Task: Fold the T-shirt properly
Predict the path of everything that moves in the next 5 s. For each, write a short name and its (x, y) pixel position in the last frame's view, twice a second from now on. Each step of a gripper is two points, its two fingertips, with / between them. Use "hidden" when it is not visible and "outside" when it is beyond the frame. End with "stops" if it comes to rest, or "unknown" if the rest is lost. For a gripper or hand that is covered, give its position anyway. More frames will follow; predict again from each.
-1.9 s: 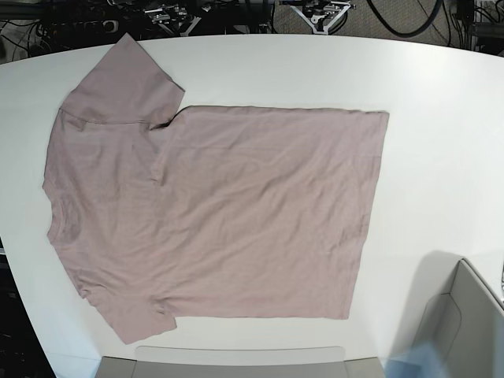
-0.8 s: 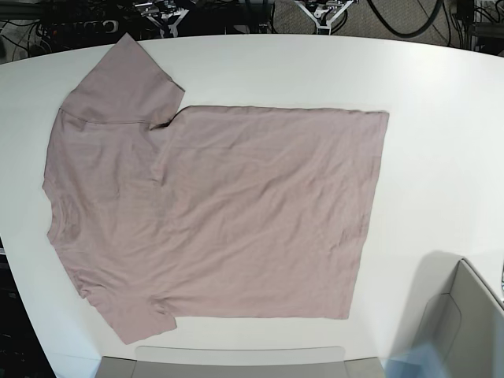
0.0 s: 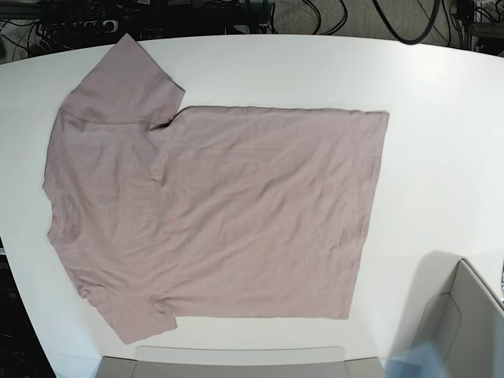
robot's left gripper: outside outside (399, 32)/(395, 32) (398, 87)/(392, 87) (384, 102)/(378, 102) (383, 111)/(377, 111) (382, 114)/(369, 118) (387, 127)/(377, 134) (386, 119)/(377, 126) (393, 110)/(380, 113) (357, 109)/(352, 109)
robot's right gripper: outside outside (125, 25)/(125, 25) (83, 56)/(72, 52) (95, 83)/(85, 77) (93, 86)/(86, 78) (114, 95)/(106, 88) (114, 95)/(106, 88) (115, 94)/(107, 87) (115, 92)/(107, 86) (112, 89)/(108, 86)

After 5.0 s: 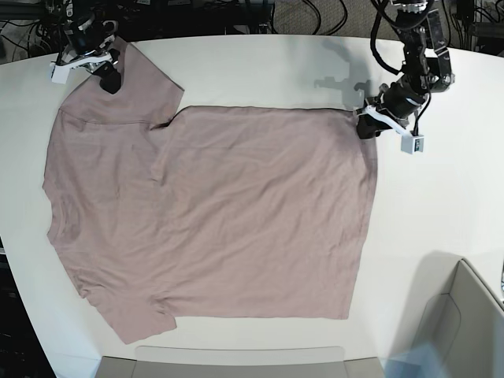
dusty pink T-shirt: (205, 202) (220, 184) (235, 166) (244, 158) (245, 161) (245, 169) (246, 179) (247, 189) (247, 193) stops
robot's left gripper: (356, 110)/(353, 110) (385, 96)/(384, 96) (409, 59)/(408, 59) (412, 47)/(411, 47) (418, 65)/(417, 65) (422, 86)/(421, 86) (429, 131)/(428, 131) (417, 151)/(416, 151) (408, 159)/(407, 159) (401, 171)/(400, 172) (438, 178)/(431, 180)
robot's right gripper: (111, 88)/(108, 86) (109, 69)/(109, 69) (117, 48)/(117, 48) (111, 59)/(111, 59) (110, 80)/(109, 80) (98, 113)/(98, 113) (101, 138)/(100, 138) (104, 164)/(103, 164) (113, 185)/(113, 185) (114, 191)/(113, 191) (115, 202)/(96, 203)

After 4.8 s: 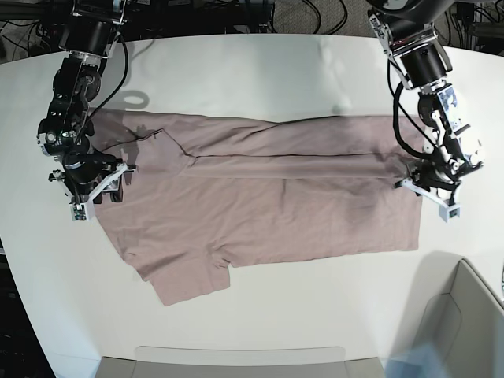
dusty pink T-shirt: (247, 195) (247, 195) (247, 195) (248, 181) (248, 161) (250, 145) (254, 137) (254, 135) stops
robot's left gripper: (416, 177)/(409, 179) (395, 152)/(395, 152) (390, 137)/(390, 137) (395, 100)/(394, 100) (399, 74)/(399, 74) (414, 59)/(414, 59) (424, 109)/(423, 109) (423, 122)/(423, 122) (421, 120)/(421, 120) stops
robot's right gripper: (117, 200)/(100, 201) (111, 170)/(106, 170) (106, 153)/(105, 153) (108, 126)/(108, 126) (94, 104)/(94, 104) (90, 128)/(90, 128) (115, 199)/(115, 199) (129, 193)/(128, 193) (113, 196)/(102, 199) (136, 256)/(118, 262) (155, 243)/(139, 246)

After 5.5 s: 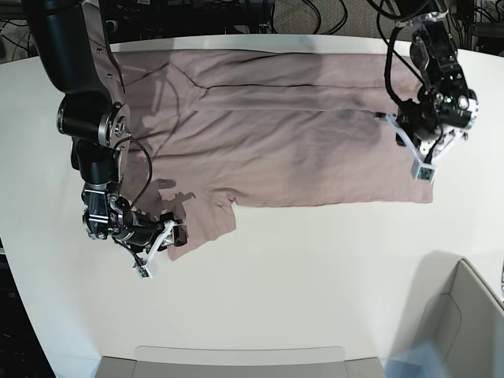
dusty pink T-shirt: (254, 132) (254, 132) (254, 132) (254, 132) (254, 133) (253, 133) (252, 131) (251, 122) (253, 109) (254, 103) (253, 101)
robot's left gripper: (410, 145)/(400, 142) (430, 199)/(415, 198) (430, 192)/(416, 191) (420, 187)/(407, 185) (409, 187)/(408, 187) (415, 196)/(414, 195) (428, 180)/(427, 180) (440, 166)/(438, 165) (434, 139)/(433, 138) (431, 127)/(429, 126) (436, 132)/(435, 131)
robot's right gripper: (180, 234)/(164, 238) (177, 232)/(161, 236) (177, 232)/(161, 235) (179, 232)/(164, 235) (184, 236)/(183, 236) (174, 267)/(173, 268) (158, 242)/(157, 242) (141, 223)/(139, 224) (118, 184)/(116, 185) (120, 138)/(119, 139) (107, 141)/(105, 142)

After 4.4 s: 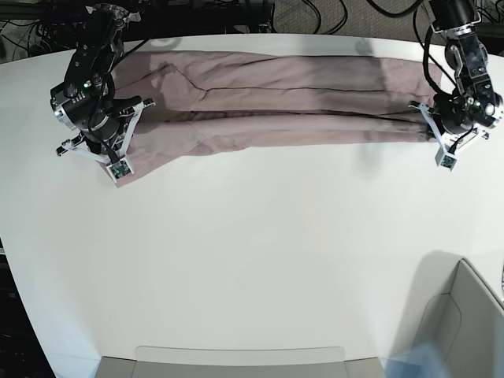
robot's left gripper: (431, 128)/(429, 127) (436, 132)/(435, 131) (435, 123)/(434, 122) (434, 114)/(433, 113) (446, 102)/(433, 96) (464, 97)/(443, 91) (456, 97)/(435, 93) (440, 91)/(419, 86) (468, 104)/(448, 100) (444, 89)/(424, 86) (431, 91)/(412, 90)
robot's right gripper: (119, 146)/(118, 147) (109, 139)/(108, 140) (106, 121)/(105, 122) (116, 103)/(115, 103) (114, 104)/(112, 105) (121, 105)/(120, 106) stops

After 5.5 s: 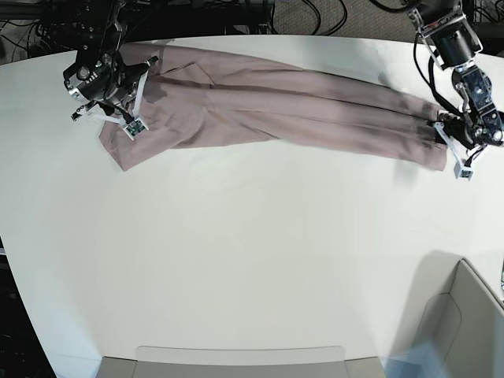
dusty pink T-shirt: (261, 109) (258, 109) (236, 106) (254, 107) (272, 108) (261, 106) (239, 101) (234, 100) (230, 99) (228, 99) (226, 99)
robot's left gripper: (431, 105)/(412, 100) (406, 111)/(399, 108) (384, 120)/(383, 120) (451, 117)/(449, 117) (464, 128)/(462, 127) (435, 132)/(433, 131) (353, 116)/(351, 115) (305, 97)/(303, 95) (289, 104)/(288, 102) (278, 97)/(277, 95) (278, 98)/(273, 93)
robot's right gripper: (127, 99)/(126, 99) (124, 98)/(123, 99) (120, 97)/(119, 98) (128, 114)/(127, 114) (134, 119)/(133, 120) (132, 118)/(131, 119) (135, 115)/(134, 116) stops

